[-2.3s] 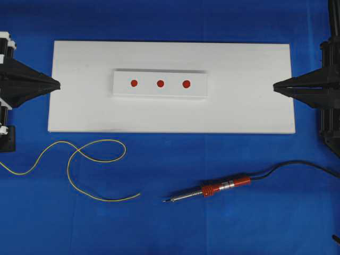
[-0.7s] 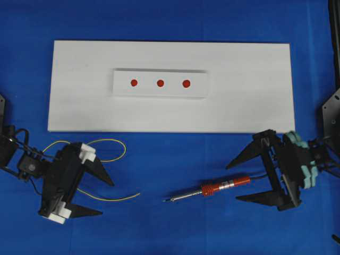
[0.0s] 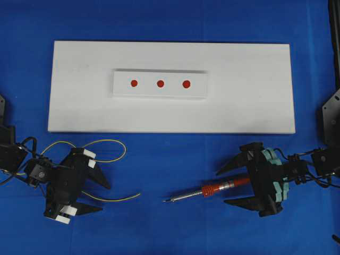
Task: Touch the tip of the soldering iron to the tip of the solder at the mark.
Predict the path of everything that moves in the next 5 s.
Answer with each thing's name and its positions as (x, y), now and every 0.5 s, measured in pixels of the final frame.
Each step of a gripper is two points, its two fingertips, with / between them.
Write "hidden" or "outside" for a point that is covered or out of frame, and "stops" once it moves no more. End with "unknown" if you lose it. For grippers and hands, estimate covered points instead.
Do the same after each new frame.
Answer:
yellow solder wire: (76, 165) (76, 164) (76, 164) (76, 165) (77, 159) (79, 145) (81, 132) (80, 131) (73, 128) stops
red-handled soldering iron: (212, 189) (212, 190) (215, 190) (224, 184) (227, 164) (225, 123) (223, 86) (222, 86) (222, 86) (222, 86) (208, 85)
robot's left gripper: (106, 188)/(96, 213) (97, 198)/(95, 201) (99, 201)/(98, 205) (98, 206)/(97, 210) (104, 189)/(103, 193) (124, 131)/(124, 135) (127, 100)/(128, 104) (126, 97)/(127, 101) (110, 99)/(111, 102) (106, 102)/(107, 105) (106, 102)/(107, 105)
robot's right gripper: (227, 203)/(221, 173) (222, 193)/(221, 188) (222, 192)/(221, 188) (237, 189)/(235, 184) (237, 172)/(236, 167) (232, 123)/(232, 118) (230, 92)/(231, 88) (230, 92)/(231, 88) (230, 92)/(231, 88) (230, 92)/(231, 88) (219, 91)/(220, 87)

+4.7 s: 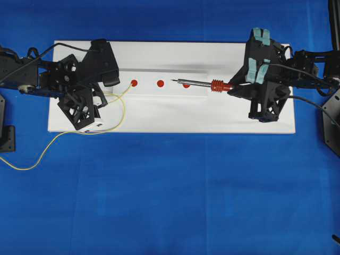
red-handled soldering iron: (222, 86) (199, 84) (181, 85) stops
robot's right gripper: (230, 92)/(231, 88) (206, 90)/(207, 86) (188, 89)/(189, 85) stops

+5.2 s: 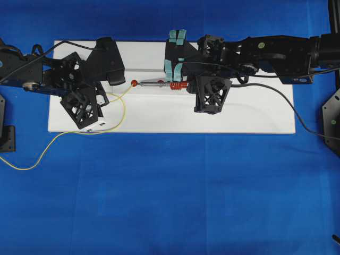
yellow solder wire: (71, 125) (69, 125) (67, 124) (65, 123) (69, 123) (73, 122) (77, 122) (81, 122) stops
red-handled soldering iron: (180, 85) (184, 84) (189, 84) (194, 83) (204, 82) (214, 81) (216, 81) (216, 82) (213, 84) (209, 86) (207, 88)
robot's left gripper: (109, 101)/(109, 104) (104, 99)/(105, 102) (88, 98)/(89, 102) (88, 98)/(89, 101) (88, 98)/(89, 102) (111, 99)/(112, 102) (139, 101)/(141, 104) stops
robot's right gripper: (187, 89)/(187, 85) (187, 89)/(187, 85) (187, 89)/(187, 85) (202, 88)/(203, 84) (223, 87)/(224, 83) (223, 87)/(224, 83) (225, 88)/(226, 83) (224, 89)/(225, 84) (218, 90)/(219, 86) (215, 92)/(216, 88) (215, 92)/(216, 88)

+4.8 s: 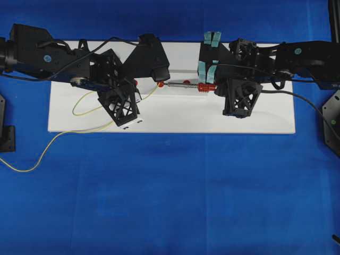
yellow solder wire: (81, 122) (81, 122) (81, 122) (81, 122) (80, 121) (78, 121) (74, 122) (75, 122) (81, 121) (91, 120) (92, 121)
red-handled soldering iron: (207, 88) (207, 88) (207, 88) (207, 88) (207, 88) (207, 88) (212, 87) (237, 82) (247, 81) (245, 82) (243, 82)
robot's left gripper: (139, 99)/(140, 102) (141, 99)/(142, 102) (140, 99)/(141, 102) (140, 99)/(141, 102) (140, 99)/(141, 102) (128, 95)/(129, 98) (122, 95)/(123, 98) (122, 95)/(123, 98) (138, 95)/(140, 98) (165, 100)/(166, 103) (168, 102)/(169, 105)
robot's right gripper: (215, 92)/(216, 88) (215, 92)/(216, 88) (215, 92)/(216, 88) (215, 92)/(216, 88) (215, 92)/(216, 88) (215, 92)/(216, 88) (216, 90)/(217, 86) (250, 89)/(251, 85) (255, 88)/(256, 83) (253, 88)/(254, 83) (252, 88)/(253, 83)

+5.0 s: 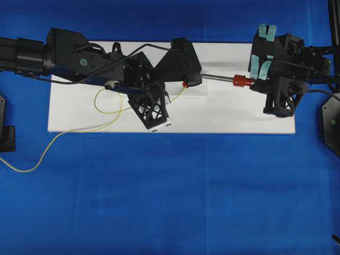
yellow solder wire: (92, 121) (92, 121) (92, 121) (92, 121) (92, 121) (92, 121) (92, 121) (92, 121) (91, 120) (87, 119) (85, 121)
red-handled soldering iron: (244, 81) (237, 85) (232, 88) (232, 88) (232, 88) (232, 88) (232, 88) (232, 88) (232, 88) (232, 88) (238, 90)
robot's left gripper: (168, 102)/(169, 105) (168, 102)/(169, 105) (168, 102)/(169, 105) (167, 102)/(168, 105) (166, 102)/(168, 105) (166, 102)/(168, 105) (167, 102)/(168, 105) (167, 102)/(168, 105) (167, 102)/(168, 105) (150, 95)/(151, 98) (147, 93)/(148, 97)
robot's right gripper: (252, 87)/(253, 83) (245, 90)/(247, 86) (241, 93)/(242, 89) (241, 93)/(242, 89) (241, 93)/(242, 89) (241, 94)/(242, 89) (241, 94)/(242, 90) (241, 94)/(242, 89) (241, 94)/(242, 90) (241, 94)/(242, 90) (243, 92)/(244, 87)

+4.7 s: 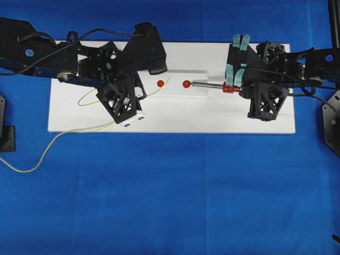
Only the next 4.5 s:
yellow solder wire: (85, 119) (85, 122) (84, 125) (84, 132) (83, 156) (83, 170) stops
red-handled soldering iron: (232, 88) (242, 91) (251, 94) (257, 107) (242, 162) (232, 197) (229, 198) stops
robot's left gripper: (148, 94)/(149, 97) (145, 93)/(146, 97) (143, 93)/(144, 96) (144, 136)/(144, 140) (125, 211)/(124, 215) (122, 212)/(121, 215) (128, 200)/(120, 227) (122, 185)/(113, 216) (104, 111)/(97, 144) (47, 89)/(41, 122)
robot's right gripper: (241, 94)/(242, 90) (253, 89)/(255, 85) (273, 88)/(274, 84) (264, 119)/(264, 115) (253, 187)/(251, 182) (238, 199)/(237, 195) (239, 212)/(232, 186) (249, 199)/(238, 161) (284, 105)/(288, 63) (301, 104)/(305, 66)

